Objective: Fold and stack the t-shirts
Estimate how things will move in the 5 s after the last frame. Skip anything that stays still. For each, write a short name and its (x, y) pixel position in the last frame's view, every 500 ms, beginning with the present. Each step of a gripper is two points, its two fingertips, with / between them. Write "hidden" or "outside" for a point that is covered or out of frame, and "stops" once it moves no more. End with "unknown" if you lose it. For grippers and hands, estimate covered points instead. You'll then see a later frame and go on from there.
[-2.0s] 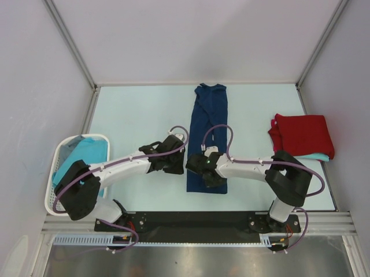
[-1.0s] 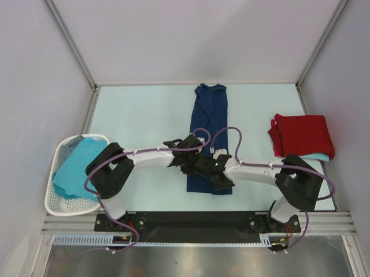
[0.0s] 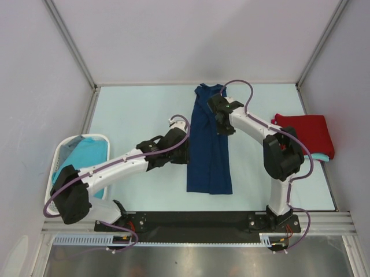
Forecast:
robot's left gripper: (184, 157)/(189, 158) (184, 160)/(189, 161) (196, 154)/(201, 154) (198, 156)/(203, 157) (198, 156)/(203, 157) (199, 157)/(203, 158) (199, 157)/(203, 158) (209, 156)/(213, 156) (211, 157)/(215, 158) (207, 166)/(211, 167) (212, 173)/(215, 175)
robot's right gripper: (224, 134)/(227, 134) (219, 130)/(221, 130) (221, 139)/(228, 139) (224, 139)/(230, 139) (223, 141)/(228, 141) (224, 141)/(224, 141) stops

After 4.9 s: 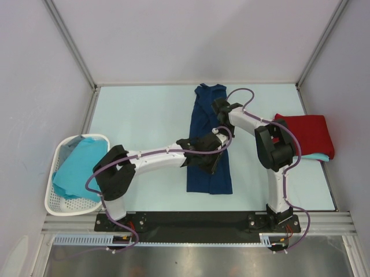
robot's left gripper: (211, 170)/(215, 172) (210, 178)/(213, 180) (211, 178)/(213, 180) (210, 178)/(212, 179) (208, 178)/(210, 179) (206, 177)/(209, 179) (206, 177)/(208, 178) (201, 169)/(205, 171) (191, 165)/(195, 166) (190, 169)/(194, 171) (190, 173)/(191, 173)
robot's right gripper: (225, 141)/(225, 141) (225, 141)/(225, 141) (226, 141)/(226, 141) (226, 141)/(226, 141) (227, 141)/(227, 141) (230, 141)/(230, 141) (235, 141)/(235, 141) (235, 136)/(246, 138) (231, 125)/(244, 127) (234, 125)/(247, 128) (234, 128)/(248, 130)

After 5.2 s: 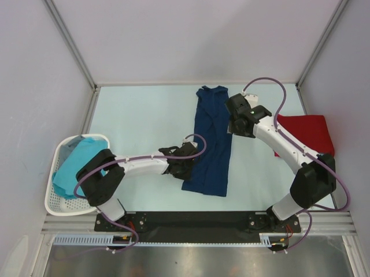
navy blue t-shirt: (210, 144) (206, 150) stops
robot's left gripper: (187, 179)/(187, 179) (179, 187)/(182, 188) (170, 180)/(178, 182) (165, 191)/(173, 193) (171, 195)/(179, 198) (176, 190)/(183, 192) (169, 186)/(177, 189) (177, 187)/(185, 190) (181, 188)/(188, 191) (176, 193)/(183, 196) (173, 198)/(179, 201)
robot's right gripper: (234, 131)/(248, 134) (230, 139)/(244, 140) (225, 175)/(239, 174) (220, 197)/(234, 195) (216, 203)/(230, 201) (212, 199)/(225, 198) (221, 197)/(234, 197) (217, 198)/(230, 197) stops

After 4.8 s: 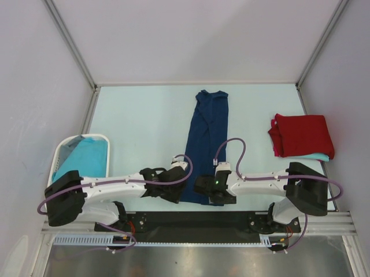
navy blue t-shirt: (206, 150) (206, 150) (206, 150) (206, 150) (206, 150) (207, 150) (207, 149) (208, 145) (208, 137) (208, 133) (209, 129)
robot's left gripper: (172, 196)/(179, 199) (174, 196)/(181, 199) (175, 193)/(182, 196) (178, 196)/(184, 198) (180, 196)/(183, 198) (181, 197)/(183, 198) (184, 191)/(184, 191) (188, 183)/(188, 183) (186, 164)/(186, 164) (189, 145)/(189, 145) (190, 132)/(190, 132)
robot's right gripper: (217, 200)/(229, 200) (217, 200)/(229, 200) (217, 200)/(229, 199) (217, 199)/(227, 199) (217, 199)/(226, 199) (220, 199)/(221, 199) (224, 199)/(224, 199) (225, 191)/(226, 191) (228, 171)/(228, 171) (228, 147)/(229, 147) (230, 134)/(230, 134)

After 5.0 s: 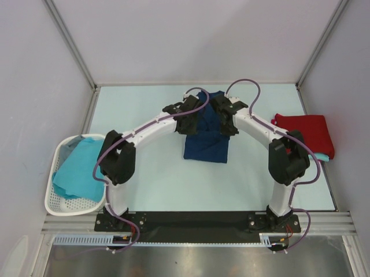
robot's left gripper: (190, 133)/(190, 133) (191, 128)/(191, 128) (190, 125)/(193, 125) (183, 123)/(191, 123) (186, 140)/(192, 141) (186, 142)/(192, 143) (186, 142)/(192, 143) (177, 149)/(183, 149) (179, 157)/(184, 158) (183, 149)/(189, 150) (180, 149)/(186, 149)
robot's right gripper: (230, 134)/(230, 134) (227, 131)/(227, 131) (223, 131)/(231, 131) (216, 131)/(231, 132) (213, 140)/(220, 140) (210, 137)/(218, 137) (214, 139)/(224, 140) (224, 145)/(236, 146) (226, 166)/(237, 166) (219, 153)/(229, 154) (225, 150)/(225, 150)

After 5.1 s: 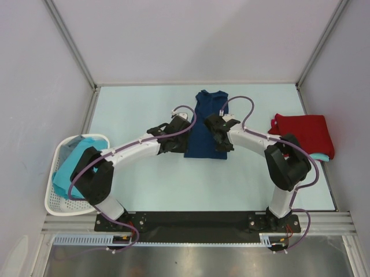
robot's left gripper: (180, 148)/(186, 149) (177, 148)/(184, 148) (178, 149)/(184, 150) (179, 150)/(185, 150) (177, 152)/(183, 152) (176, 151)/(182, 152) (182, 156)/(188, 157) (186, 152)/(192, 153) stops
robot's right gripper: (225, 150)/(225, 150) (224, 154)/(224, 154) (222, 132)/(224, 132) (222, 150)/(222, 150) (214, 156)/(214, 156) (217, 148)/(223, 148) (232, 160)/(238, 161) (228, 158)/(233, 159) (227, 157)/(234, 157) (225, 157)/(232, 158) (223, 158)/(229, 158)

